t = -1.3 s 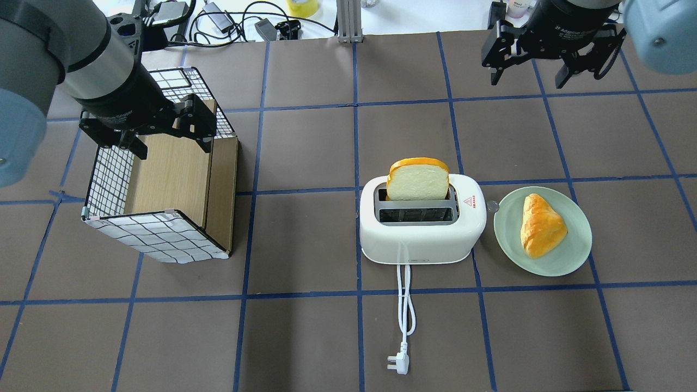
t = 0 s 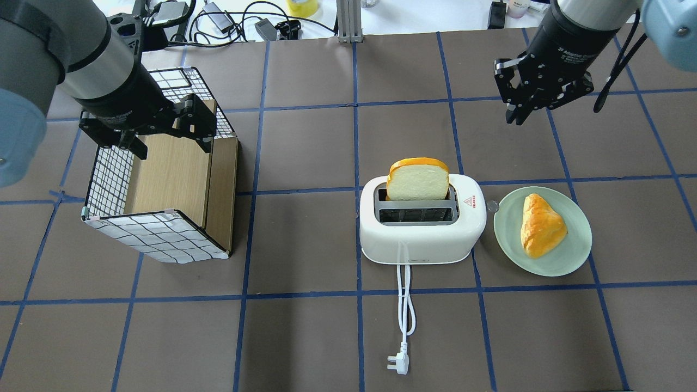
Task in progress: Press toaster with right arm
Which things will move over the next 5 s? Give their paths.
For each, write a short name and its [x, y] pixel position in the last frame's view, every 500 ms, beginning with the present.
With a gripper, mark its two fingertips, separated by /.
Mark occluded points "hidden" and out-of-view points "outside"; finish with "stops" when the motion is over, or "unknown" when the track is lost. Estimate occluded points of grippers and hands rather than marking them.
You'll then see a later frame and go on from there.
slice of bread: [418, 182] [418, 182] [418, 182] [418, 183] [418, 185] [421, 189] [420, 192] [418, 194] [417, 197] [416, 198] [417, 188]
right gripper: [510, 121]/[519, 122] [505, 161]/[512, 162] [500, 200]/[505, 201] [495, 206]/[500, 207] [490, 208]/[496, 209] [491, 208]/[497, 209] [489, 208]/[494, 209] [487, 209]/[491, 210] [484, 210]/[488, 211] [484, 209]/[489, 210] [508, 187]/[513, 188]

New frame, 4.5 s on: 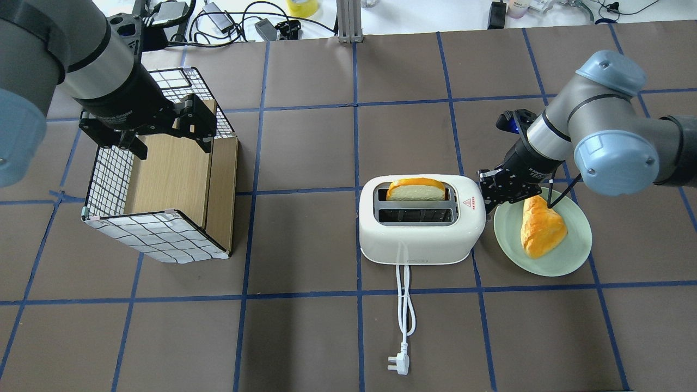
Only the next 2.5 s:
slice of bread: [416, 198] [417, 188] [418, 182] stops
right gripper: [484, 210]/[488, 211] [507, 188]/[512, 189] [532, 152]/[541, 153] [520, 103]/[558, 105] [485, 84]/[553, 86] [485, 83]/[553, 85]

